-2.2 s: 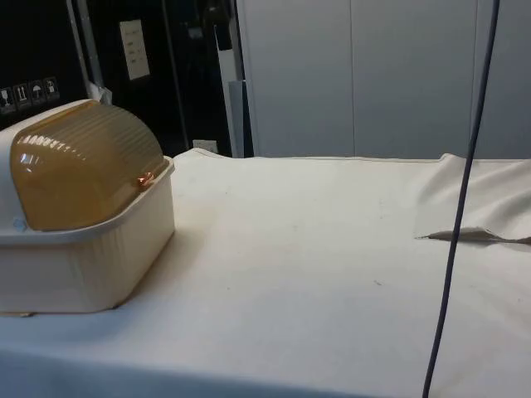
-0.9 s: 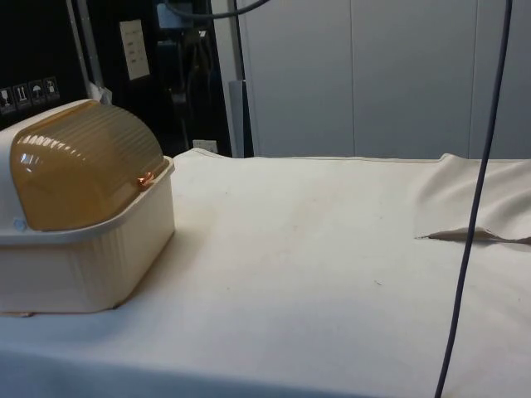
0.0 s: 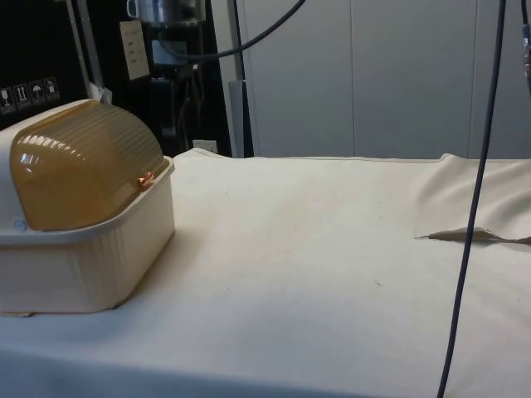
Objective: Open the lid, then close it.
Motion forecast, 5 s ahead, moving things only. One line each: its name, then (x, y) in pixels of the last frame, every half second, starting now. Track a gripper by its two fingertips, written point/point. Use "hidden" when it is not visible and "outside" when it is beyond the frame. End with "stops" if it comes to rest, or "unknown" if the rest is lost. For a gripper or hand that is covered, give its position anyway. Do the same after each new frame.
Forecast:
amber translucent box lid: (85, 167) (85, 167) (85, 167) (85, 167) (85, 167) (85, 167) (85, 167) (84, 167) (83, 166) (77, 164) (64, 159)
black two-finger gripper: (169, 150)/(191, 133) (163, 159)/(184, 142) (160, 172)/(182, 153) (156, 184)/(178, 163) (155, 192)/(174, 174) (159, 190)/(167, 184) (157, 182)/(161, 179) (155, 185)/(159, 182) (150, 190)/(155, 186) (144, 182)/(148, 179) (132, 167)/(136, 164)

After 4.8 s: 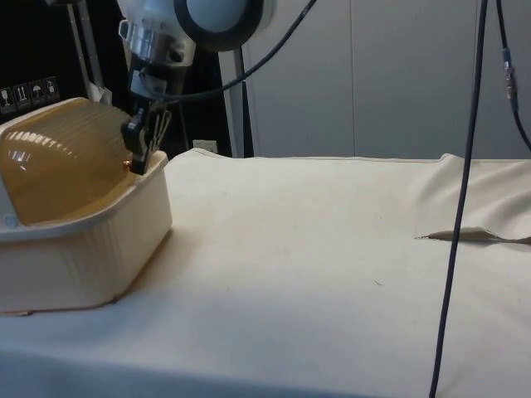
amber translucent box lid: (70, 162) (56, 156) (59, 154) (56, 152) stops
black two-finger gripper: (137, 172)/(141, 169) (124, 158)/(129, 155) (107, 144)/(111, 141) (89, 128)/(93, 125) (77, 104)/(81, 102) (69, 74)/(73, 72) (62, 50)/(66, 49) (63, 50)/(67, 49) (55, 50)/(74, 47) (46, 46)/(81, 37) (23, 50)/(61, 42)

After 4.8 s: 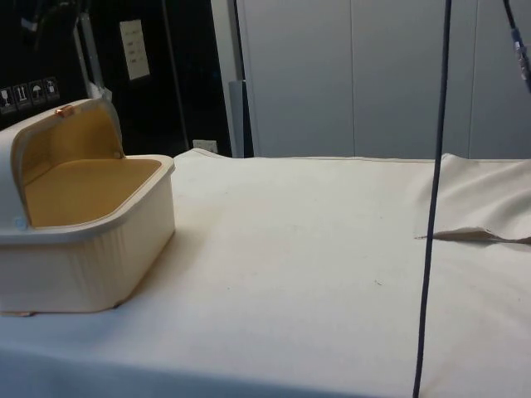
black two-finger gripper: (29, 50)/(66, 41) (15, 51)/(53, 42) (25, 54)/(39, 51) (30, 69)/(35, 67) (34, 86)/(39, 84) (39, 95)/(44, 92) (43, 99)/(48, 97) (48, 105)/(53, 102) (53, 110)/(57, 107) (61, 112)/(65, 109) (76, 118)/(80, 115)

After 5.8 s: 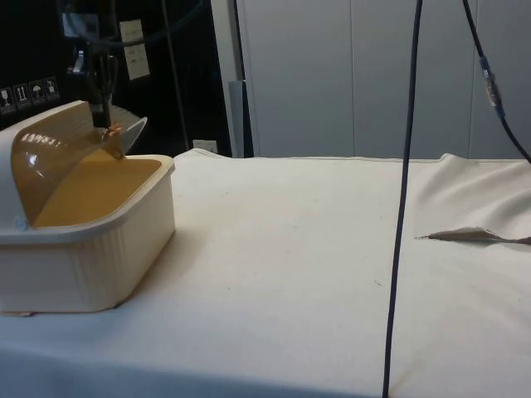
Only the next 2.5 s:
amber translucent box lid: (66, 152) (73, 157) (80, 162) (85, 167) stops
black two-finger gripper: (101, 127)/(105, 124) (116, 136)/(120, 134) (130, 146)/(134, 143) (144, 154)/(149, 150) (157, 156)/(161, 152) (170, 158)/(173, 154)

